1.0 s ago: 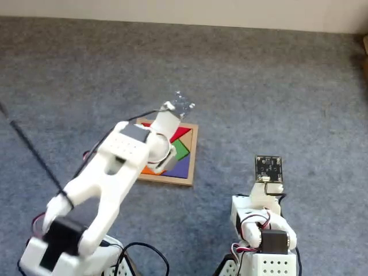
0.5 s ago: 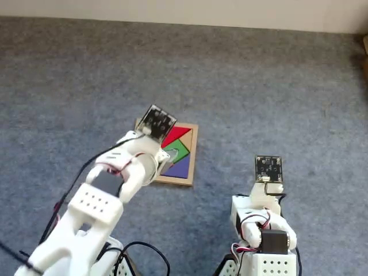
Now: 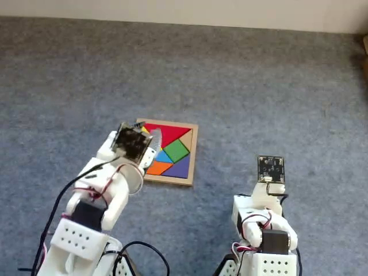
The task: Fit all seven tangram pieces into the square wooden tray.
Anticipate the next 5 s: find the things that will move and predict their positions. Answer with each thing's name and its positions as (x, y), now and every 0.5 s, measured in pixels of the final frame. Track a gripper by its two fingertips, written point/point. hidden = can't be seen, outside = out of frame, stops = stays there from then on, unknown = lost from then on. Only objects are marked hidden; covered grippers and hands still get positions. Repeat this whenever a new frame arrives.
left gripper: (142, 122)/(158, 129) (115, 135)/(132, 137) (93, 152)/(109, 152) (91, 175)/(100, 175) (92, 182)/(99, 182) stops

